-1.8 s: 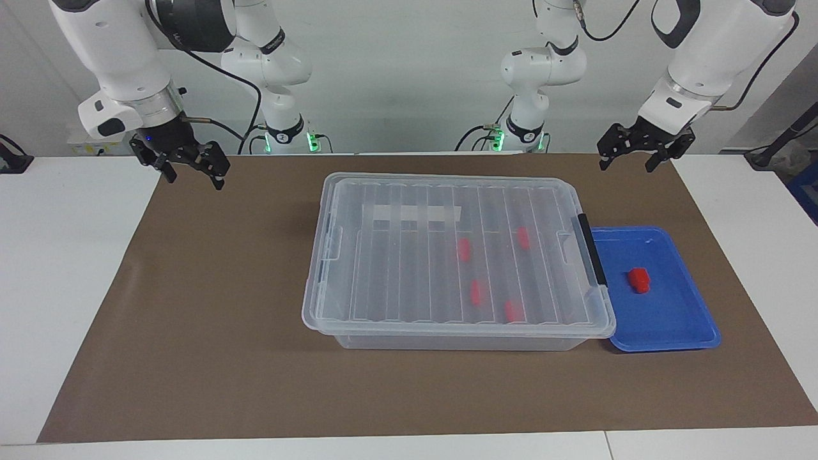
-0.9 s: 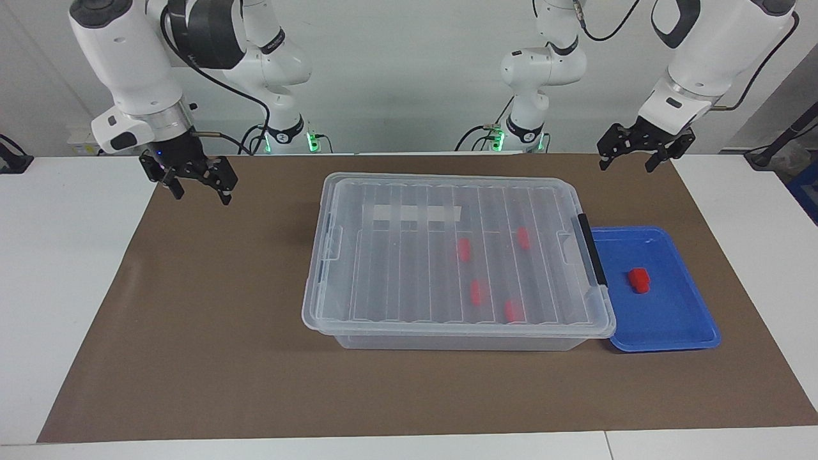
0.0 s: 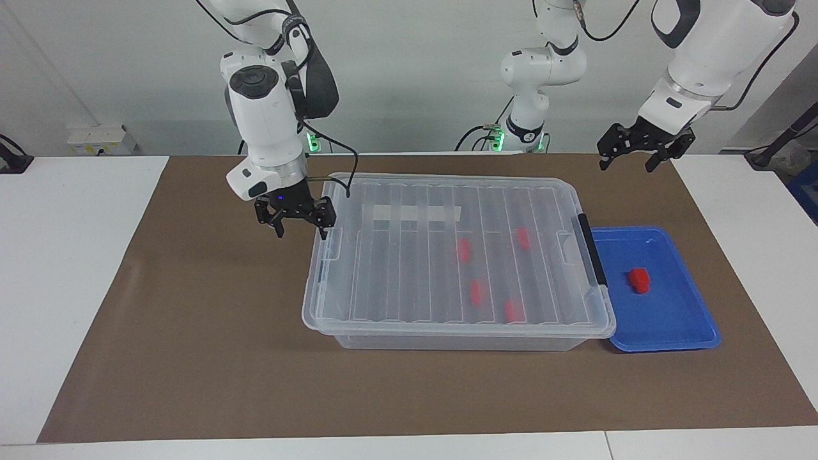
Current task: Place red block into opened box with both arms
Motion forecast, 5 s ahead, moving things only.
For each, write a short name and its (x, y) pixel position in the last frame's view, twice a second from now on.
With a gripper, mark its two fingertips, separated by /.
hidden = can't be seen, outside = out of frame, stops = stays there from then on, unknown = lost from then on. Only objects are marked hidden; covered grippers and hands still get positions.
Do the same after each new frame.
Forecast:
clear plastic box lid: (455, 253) (450, 252) (441, 252) (411, 252) (380, 253) (354, 253) (341, 253) stops
robot's left gripper: (606, 167)/(648, 168) (606, 167)/(648, 168) (606, 167)/(648, 168) (608, 169)/(651, 170) (634, 222)/(674, 219) (629, 268)/(664, 266) (627, 281)/(662, 281) (629, 281)/(665, 282) (630, 284)/(654, 285) (631, 285)/(653, 286) (637, 285)/(650, 286)
robot's right gripper: (283, 235)/(322, 237) (290, 231)/(328, 233) (274, 229)/(313, 230) (246, 232)/(286, 230) (216, 236)/(257, 231) (190, 237)/(232, 230) (179, 238)/(221, 230) (171, 233)/(215, 228) (180, 200)/(226, 203) (170, 176)/(217, 181) (162, 176)/(209, 182)

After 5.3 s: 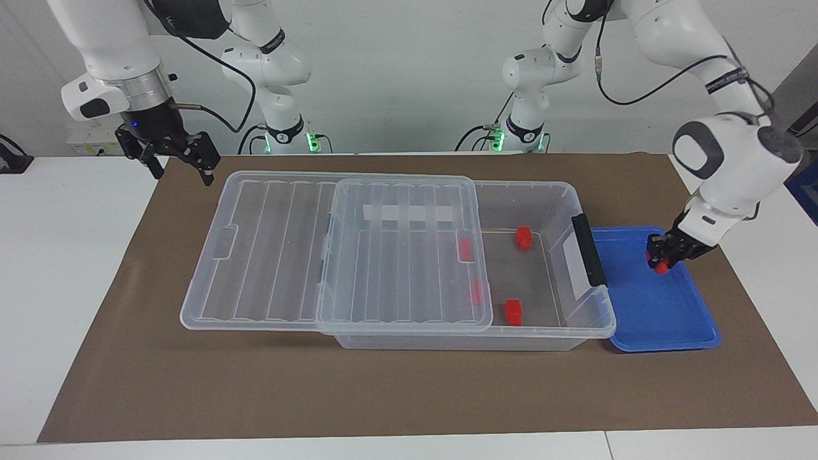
clear plastic box lid: (341, 253) (341, 253) (341, 253) (342, 253) (344, 253) (344, 253) (344, 253) (344, 253) (344, 253) (353, 253) (400, 252)
red block: (658, 263) (589, 231) (532, 253) (526, 266) (516, 271) stops
robot's left gripper: (654, 264)/(668, 265) (584, 232)/(595, 228) (524, 266)/(536, 262) (516, 275)/(528, 273) (510, 277)/(522, 274) (514, 266)/(538, 260) (569, 197)/(598, 190) (659, 191)/(704, 193) (653, 187)/(700, 190) (651, 179)/(699, 181) (627, 180)/(674, 185)
robot's right gripper: (161, 176)/(208, 182) (162, 176)/(208, 182) (162, 176)/(208, 182) (162, 176)/(208, 182) (162, 176)/(208, 182) (161, 176)/(207, 183) (175, 198)/(183, 199) (172, 225)/(172, 225) (179, 240)/(179, 241) (214, 241)/(215, 241) (265, 237)/(265, 237)

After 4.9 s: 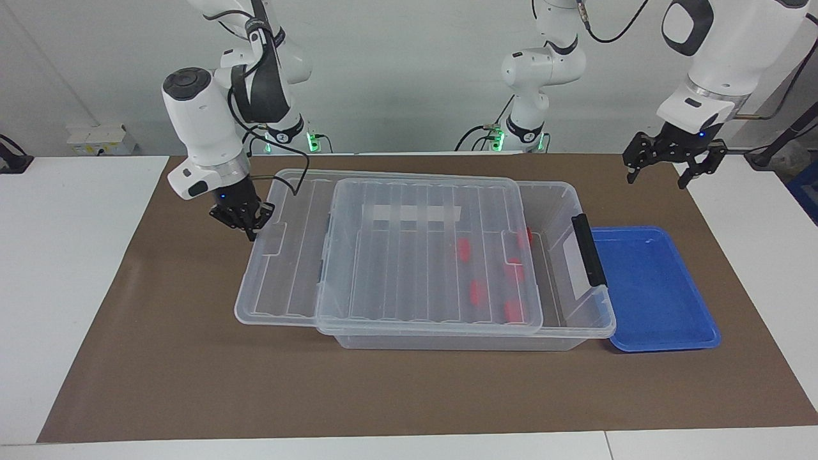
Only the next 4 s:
clear plastic box lid: (390, 252) (432, 253) (449, 253) stops
robot's right gripper: (254, 238)/(254, 238) (295, 232)/(295, 232) (311, 228)/(312, 228) (316, 227)/(316, 227) (270, 217)/(279, 218) (200, 188)/(237, 196) (175, 165)/(217, 175) stops

